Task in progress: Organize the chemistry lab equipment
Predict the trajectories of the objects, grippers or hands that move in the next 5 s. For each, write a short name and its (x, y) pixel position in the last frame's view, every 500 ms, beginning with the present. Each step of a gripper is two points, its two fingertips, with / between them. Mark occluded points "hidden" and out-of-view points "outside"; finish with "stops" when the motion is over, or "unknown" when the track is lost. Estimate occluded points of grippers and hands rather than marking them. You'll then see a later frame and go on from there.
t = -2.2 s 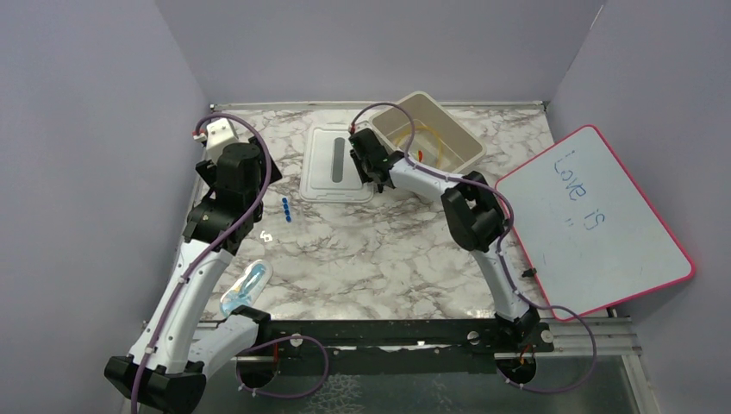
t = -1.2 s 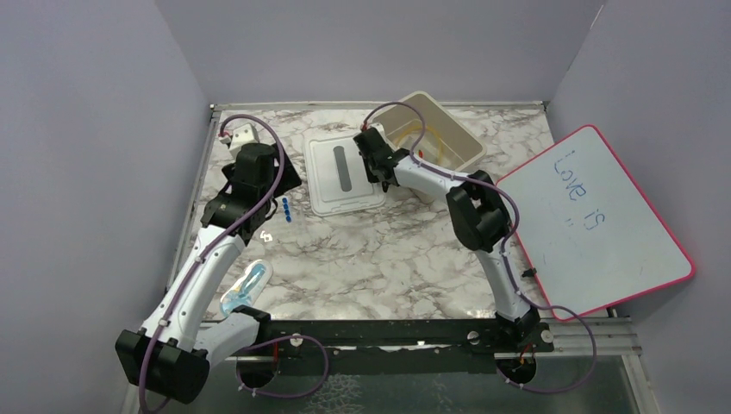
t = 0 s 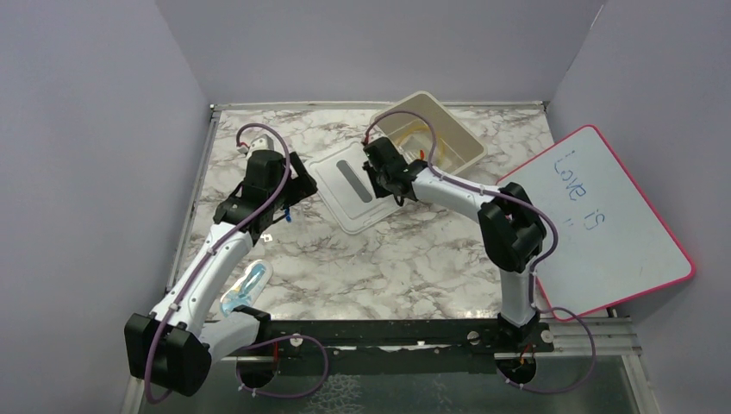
white plastic bin lid: (355, 186) (354, 181) (352, 182) (351, 183) (349, 187) (348, 188) (342, 188) (333, 192) (336, 163) (371, 122) (410, 111)
robot's left gripper: (286, 194)/(314, 181) (262, 187)/(290, 171) (257, 187)/(285, 171) (258, 191)/(288, 173) (277, 198)/(306, 180) (310, 206)/(334, 190) (331, 200)/(341, 192) (329, 197)/(332, 194) (316, 162)/(319, 160) (347, 121)/(350, 118) (402, 107)/(404, 104)
robot's right gripper: (376, 190)/(380, 188) (335, 221)/(341, 218) (337, 224)/(346, 219) (345, 224)/(346, 224) (341, 214)/(342, 214) (342, 219)/(343, 219) (340, 223)/(341, 222) (337, 221)/(344, 218) (355, 182)/(369, 177) (434, 115)/(452, 119) (469, 135)/(486, 143)

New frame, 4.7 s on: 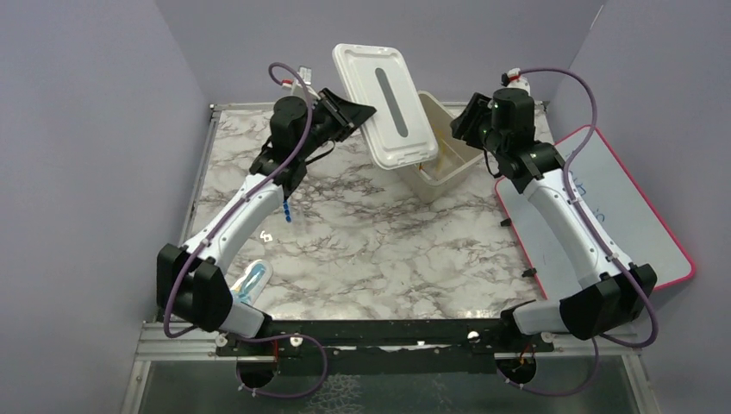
white plastic bin lid: (385, 105) (426, 116) (432, 117) (431, 122) (431, 127) (428, 133) stops
robot's left gripper: (370, 110)/(373, 107) (410, 117)/(412, 114) (419, 119)/(420, 116) (418, 124)/(420, 121) (418, 134)/(420, 131) (408, 150)/(414, 139) (391, 151)/(407, 136) (386, 149)/(406, 133) (387, 153)/(404, 142) (379, 148)/(403, 136) (340, 133)/(374, 127)
robot's right gripper: (454, 123)/(471, 129) (482, 141)/(498, 150) (485, 147)/(500, 156) (480, 150)/(494, 157) (474, 146)/(486, 153) (476, 150)/(487, 156) (475, 150)/(484, 154) (473, 149)/(480, 152) (468, 149)/(475, 152) (469, 147)/(484, 154) (476, 150)/(506, 162)

